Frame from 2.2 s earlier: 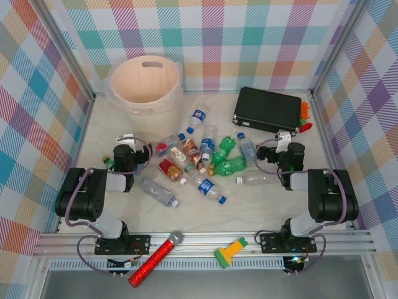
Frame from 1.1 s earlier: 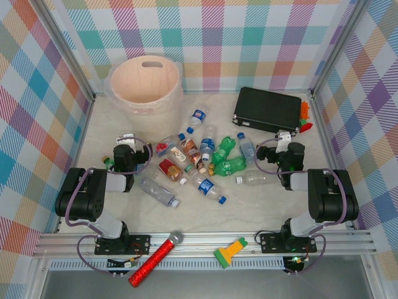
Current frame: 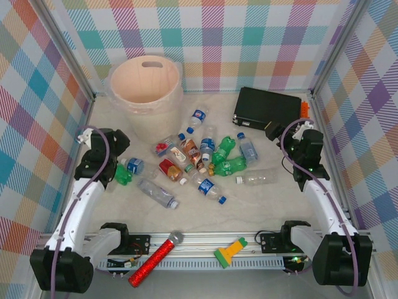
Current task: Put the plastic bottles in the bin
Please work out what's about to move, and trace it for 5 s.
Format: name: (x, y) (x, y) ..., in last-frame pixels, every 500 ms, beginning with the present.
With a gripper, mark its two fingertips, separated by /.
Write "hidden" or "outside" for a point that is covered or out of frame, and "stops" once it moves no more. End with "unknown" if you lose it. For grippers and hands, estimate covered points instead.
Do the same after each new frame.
clear bottle with white cap: (157, 193) (157, 193) (157, 193) (157, 194) (155, 193) (150, 181) (139, 153) (139, 101) (133, 58) hidden hidden
robot's left gripper: (100, 153)/(118, 136) (125, 179)/(139, 162) (140, 197)/(155, 182) (148, 198)/(160, 185) (152, 196)/(159, 187) (144, 185)/(152, 177) (133, 154)/(144, 148) (137, 93)/(151, 91) (126, 60)/(140, 57) (121, 67)/(143, 62) (119, 73)/(145, 66)
robot's right gripper: (269, 125)/(284, 134) (222, 140)/(238, 137) (202, 161)/(216, 149) (201, 163)/(215, 151) (200, 163)/(214, 151) (199, 164)/(213, 152) (209, 162)/(226, 150) (216, 163)/(233, 151) (218, 163)/(235, 152) stops

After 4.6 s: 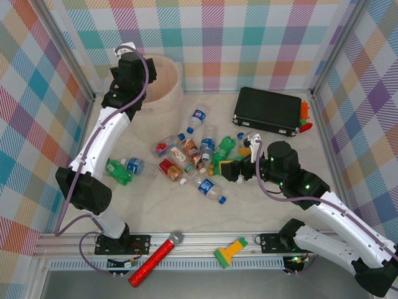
blue-label bottle with blue cap: (206, 187) (206, 187) (206, 187) (206, 187) (207, 187) (207, 185) (207, 179) (206, 173) (206, 168) (207, 164) (195, 149)
robot's left gripper: (121, 68)/(144, 62) (119, 76)/(145, 68) (129, 103)/(154, 96) (145, 133)/(169, 128) (143, 139)/(166, 132) (141, 141)/(164, 134) (141, 142)/(164, 135) (147, 147)/(168, 139) (177, 152)/(193, 142) (195, 155)/(209, 148) (201, 155)/(210, 151)
robot's right gripper: (220, 163)/(238, 151) (219, 163)/(237, 151) (215, 164)/(233, 154) (208, 186)/(225, 177) (211, 204)/(227, 196) (212, 204)/(221, 198) (212, 205)/(220, 200) (213, 201)/(218, 198) (216, 186)/(221, 181) (213, 182)/(218, 177) (208, 186)/(223, 172)

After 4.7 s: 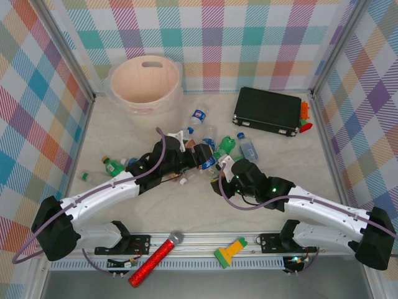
blue-label bottle with blue cap: (207, 162) (187, 141) (167, 120) (155, 108) hidden hidden hidden hidden hidden hidden hidden
robot's left gripper: (201, 156)/(212, 151) (198, 154)/(208, 150) (170, 126)/(184, 124) (131, 82)/(147, 79) (133, 63)/(149, 61) (131, 67)/(148, 65) (126, 70)/(153, 67) (123, 74)/(150, 69) (128, 91)/(154, 84) (116, 132)/(141, 122) (88, 167)/(106, 148)
robot's right gripper: (212, 182)/(218, 177) (209, 184)/(226, 169) (218, 180)/(236, 166) (220, 179)/(238, 165) (221, 176)/(239, 161) (222, 176)/(240, 160) (222, 176)/(240, 160) (222, 177)/(240, 161) (221, 178)/(238, 162) (214, 180)/(231, 164) (208, 182)/(223, 165)

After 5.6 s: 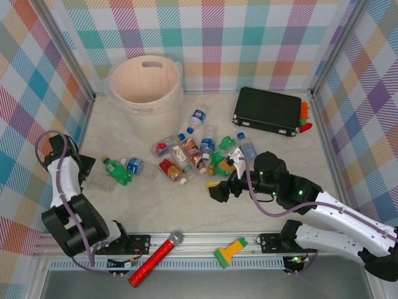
clear bottle with green cap: (100, 181) (100, 180) (101, 180) (96, 176) (87, 163) (105, 130) hidden hidden hidden hidden hidden
green bottle with yellow cap: (118, 171) (118, 170) (118, 170) (120, 168) (124, 164) stops
robot's left gripper: (79, 188)/(88, 168) (76, 182)/(83, 165) (80, 184)/(86, 169) (80, 179)/(84, 170) (63, 163)/(66, 154) (79, 110)/(86, 101) (121, 67)/(134, 64) (135, 47)/(146, 45) (126, 52)/(145, 48) (119, 64)/(146, 57) (107, 118)/(132, 107)
robot's right gripper: (206, 185)/(219, 166) (206, 185)/(219, 166) (205, 185)/(218, 166) (205, 184)/(218, 166) (206, 184)/(219, 166) (206, 184)/(219, 166) (206, 183)/(219, 165) (206, 182)/(219, 165) (206, 182)/(219, 164) (208, 180)/(222, 162) (211, 171)/(227, 155)

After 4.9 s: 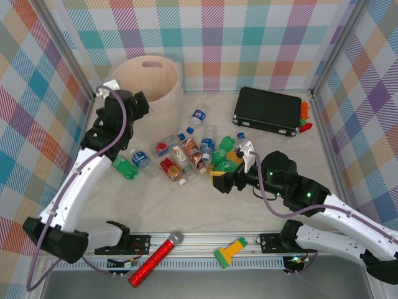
green bottle with yellow cap: (123, 166) (123, 166) (123, 166) (123, 166) (123, 166) (123, 166) (118, 162) (110, 155) (109, 140) (120, 112) hidden
robot's left gripper: (110, 106)/(136, 96) (98, 156)/(117, 139) (96, 169)/(107, 153) (100, 164)/(107, 150) (107, 163)/(112, 152) (109, 161)/(114, 150) (110, 159)/(113, 153) (97, 149)/(100, 143) (82, 129)/(86, 123) (103, 88)/(111, 85) (123, 54)/(132, 52)
robot's right gripper: (210, 173)/(226, 156) (212, 168)/(230, 152) (207, 173)/(224, 156) (204, 175)/(219, 158) (203, 175)/(218, 158) (202, 175)/(218, 158) (203, 175)/(218, 158) (203, 175)/(219, 158) (211, 166)/(229, 150) (210, 152)/(230, 136) (204, 146)/(225, 128)

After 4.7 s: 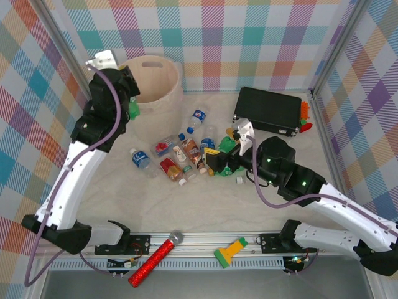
green bottle with yellow cap: (125, 102) hidden hidden (148, 98) (147, 101) stops
robot's left gripper: (112, 71)/(120, 69) (126, 45)/(135, 44) (126, 40)/(134, 38) (118, 44)/(144, 38) (118, 59)/(143, 51) (115, 110)/(136, 97) (120, 158)/(139, 144) (132, 171)/(149, 156) (139, 176)/(153, 163) (141, 176)/(151, 166) (136, 172)/(145, 163)
robot's right gripper: (206, 149)/(226, 132) (203, 146)/(223, 128) (199, 143)/(220, 127) (199, 144)/(219, 127) (198, 145)/(219, 128) (197, 154)/(215, 136) (201, 163)/(219, 145) (202, 167)/(220, 150) (200, 168)/(217, 151) (200, 169)/(217, 152) (198, 171)/(215, 154)

